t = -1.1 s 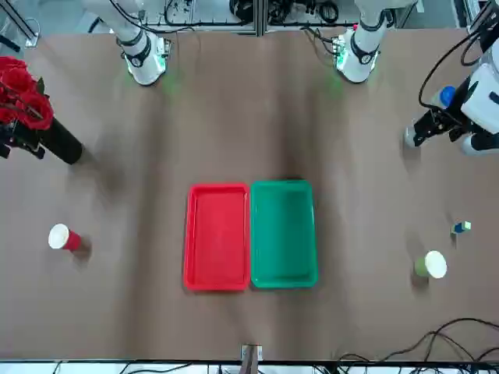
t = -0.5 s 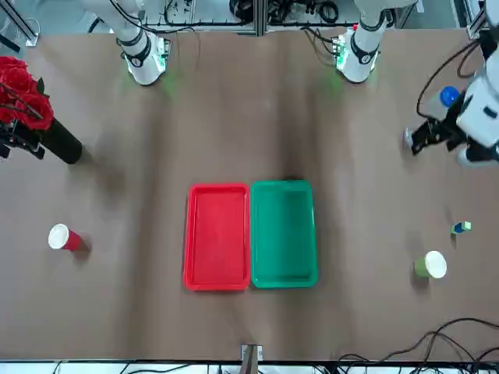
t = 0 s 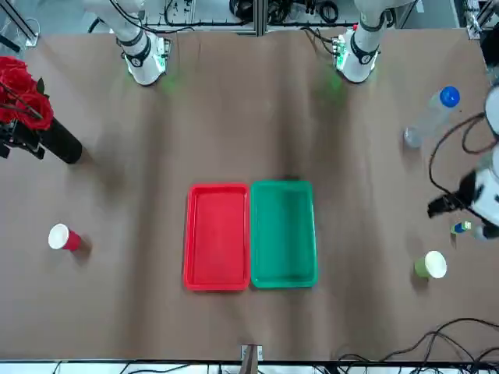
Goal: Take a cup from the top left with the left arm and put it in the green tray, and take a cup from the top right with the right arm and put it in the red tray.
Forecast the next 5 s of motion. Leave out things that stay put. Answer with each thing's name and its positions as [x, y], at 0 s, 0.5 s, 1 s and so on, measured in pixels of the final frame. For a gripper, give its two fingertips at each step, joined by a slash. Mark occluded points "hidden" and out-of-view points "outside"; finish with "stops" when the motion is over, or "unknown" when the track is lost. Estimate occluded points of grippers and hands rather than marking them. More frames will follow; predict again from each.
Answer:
red paper cup: [65, 238] [65, 238] [65, 238] [65, 238] [65, 238] [65, 238] [68, 235] [71, 231] [80, 224] [121, 211] [173, 213]
left gripper: [41, 158]/[44, 150] [52, 186]/[54, 179] [63, 213]/[65, 207] [73, 233]/[75, 227] [79, 240]/[80, 235] [80, 240]/[82, 235] [80, 238]/[82, 232] [78, 234]/[80, 227] [83, 228]/[85, 220] [122, 217]/[126, 209] [178, 218]/[182, 209]
right gripper: [430, 217]/[429, 206] [426, 241]/[425, 229] [421, 265]/[422, 253] [422, 270]/[422, 258] [428, 270]/[427, 258] [398, 255]/[397, 245] [352, 239]/[352, 229] [312, 228]/[313, 218] [278, 220]/[283, 210] [273, 224]/[284, 213] [274, 233]/[284, 219]

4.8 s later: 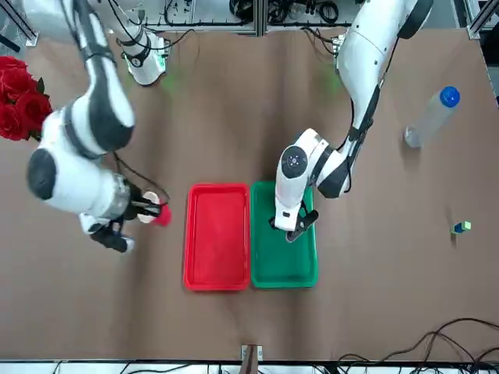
red paper cup: [154, 210] [200, 217] [207, 221] [213, 225] stops
left gripper: [157, 216]/[161, 207] [211, 221]/[213, 211] [218, 225]/[220, 216] [225, 229]/[227, 221] [226, 231]/[228, 222] [226, 228]/[229, 220] [188, 234]/[191, 226] [127, 243]/[131, 235] [47, 234]/[51, 226] [30, 192]/[34, 184] [20, 167]/[24, 159]
right gripper: [272, 226]/[285, 213] [277, 243]/[281, 228] [323, 236]/[324, 223] [370, 229]/[367, 218] [395, 183]/[393, 170] [407, 156]/[405, 141] [407, 157]/[405, 142] [409, 158]/[406, 143] stops

